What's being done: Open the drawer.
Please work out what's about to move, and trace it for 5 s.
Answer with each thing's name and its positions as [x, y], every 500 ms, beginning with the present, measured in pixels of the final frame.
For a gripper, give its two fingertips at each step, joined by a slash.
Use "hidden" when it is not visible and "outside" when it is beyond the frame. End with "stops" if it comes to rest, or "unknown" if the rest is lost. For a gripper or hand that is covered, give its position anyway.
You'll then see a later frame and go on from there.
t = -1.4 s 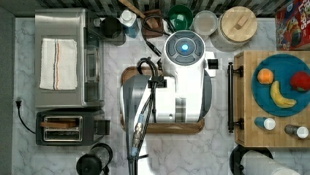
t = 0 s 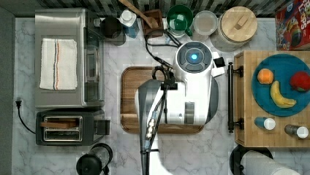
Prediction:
wooden drawer with black handle: [269, 99] [269, 99] [269, 99] [269, 99] [269, 99] [269, 99] [269, 99] [269, 99] [269, 99] [267, 99] [254, 99]
robot gripper: [173, 77]/[199, 72] [189, 85]/[212, 77] [204, 93]/[226, 83] [220, 101]/[239, 89] [221, 101]/[240, 89] [220, 100]/[237, 89] [221, 100]/[238, 89] [222, 100]/[238, 90] [224, 102]/[238, 93] [225, 101]/[231, 97] [211, 98]/[218, 95]

